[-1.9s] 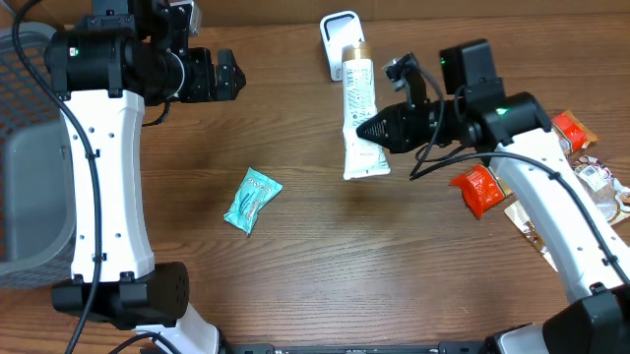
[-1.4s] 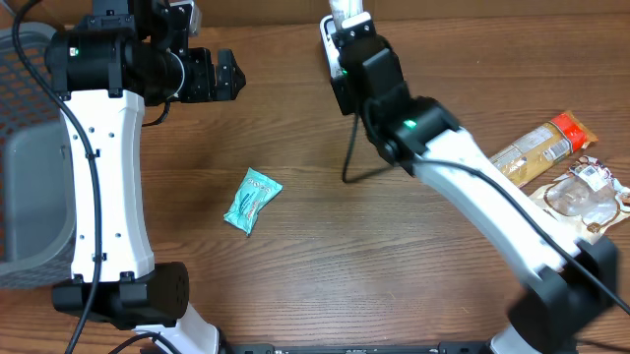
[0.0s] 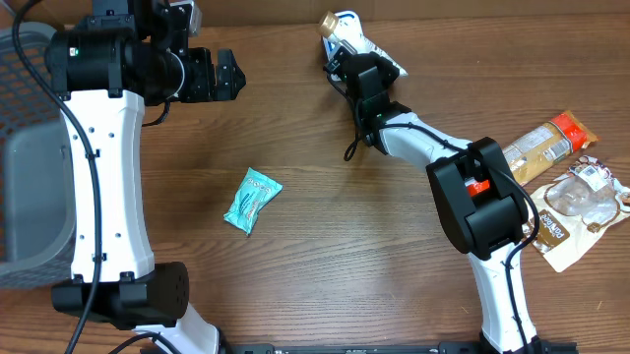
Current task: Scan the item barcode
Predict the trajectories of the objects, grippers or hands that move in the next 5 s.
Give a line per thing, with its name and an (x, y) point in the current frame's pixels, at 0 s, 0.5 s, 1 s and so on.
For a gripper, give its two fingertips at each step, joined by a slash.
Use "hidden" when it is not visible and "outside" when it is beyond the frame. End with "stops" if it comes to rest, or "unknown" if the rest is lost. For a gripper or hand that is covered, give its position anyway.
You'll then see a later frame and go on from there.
white tube with gold cap: (363, 47) (368, 52) (394, 65) (478, 110) (501, 136) stops
teal packet: (253, 200) (253, 200) (253, 200) (253, 200) (253, 200) (253, 200) (253, 200) (253, 200) (253, 200) (256, 196) (269, 192)
robot's right gripper: (374, 57)/(374, 56) (373, 75)/(373, 75) (405, 83)/(405, 83) (469, 120)/(469, 120) (483, 136)/(505, 162) (472, 97)/(507, 123) (333, 135)/(368, 140) (267, 190)/(292, 175) (257, 193)/(274, 181) (275, 190)/(275, 190) (295, 177)/(305, 176)

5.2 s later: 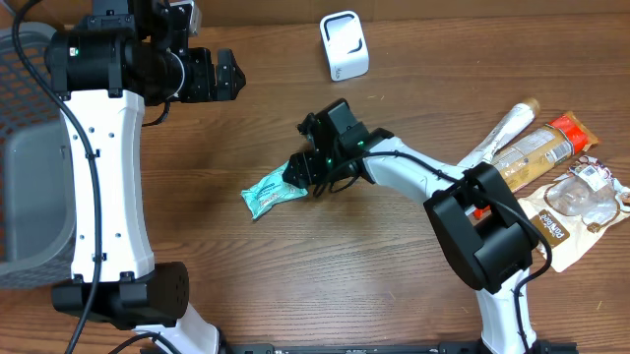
teal packet: (275, 190) (269, 194) (270, 193) (326, 181) hidden hidden (325, 177) (302, 180) (283, 184) (281, 190) (281, 193)
robot's right gripper: (282, 179)/(304, 173) (275, 185)/(285, 181) (291, 182)/(291, 182) (355, 160)/(355, 160) (302, 169)/(323, 155) (288, 195)/(306, 177) (301, 185)/(305, 180) (306, 189)/(306, 188) (282, 156)/(282, 156) (309, 173)/(314, 173) (305, 162)/(326, 148)

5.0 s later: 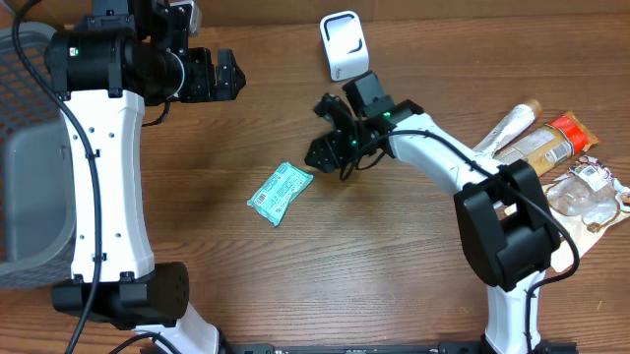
teal packet: (281, 193) (280, 191) (280, 184) (293, 177) (302, 172) (297, 172) (302, 154) (325, 108) (348, 62) (354, 40) (357, 24)
robot's right gripper: (305, 162)/(326, 148) (284, 190)/(299, 167) (291, 177)/(293, 175) (315, 171)/(325, 173) (312, 162)/(334, 162) (305, 173)/(313, 172) (315, 166)/(316, 166) (353, 99)/(354, 99) (375, 72)/(375, 72) (365, 14)/(365, 14) (367, 12)/(367, 12)

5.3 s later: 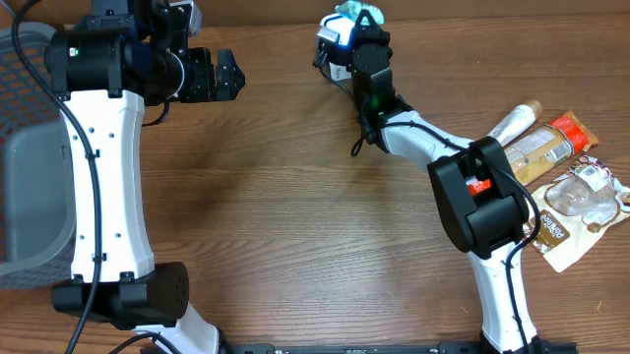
teal packet: (358, 15) (352, 20) (356, 23) (363, 19) (388, 28) (485, 102) (528, 168) (533, 198) stops
cream and brown snack pouch: (573, 211) (573, 211) (573, 211) (573, 211) (573, 211) (573, 211) (581, 216) (590, 219) stops
robot's right gripper: (364, 14)/(364, 14) (359, 19)/(359, 19) (365, 18)/(365, 18) (364, 19)/(364, 19) (393, 23)/(393, 23) (514, 117)/(514, 117) (530, 150)/(561, 172) (530, 102)/(572, 130) (505, 121)/(547, 139) (508, 126)/(566, 129) (486, 184)/(541, 181)

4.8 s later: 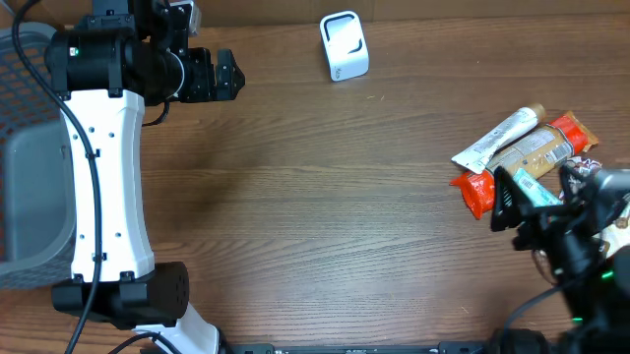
robot's left gripper: (189, 75)/(241, 68) (189, 75)/(241, 68) (189, 75)/(241, 68) (189, 75)/(241, 68) (189, 75)/(241, 68) (154, 83)/(218, 82) (163, 146)/(225, 151) (180, 192)/(237, 198) (187, 202)/(241, 209) stops
robot's right gripper: (503, 172)/(562, 168) (481, 192)/(533, 190) (482, 197)/(533, 198) stops

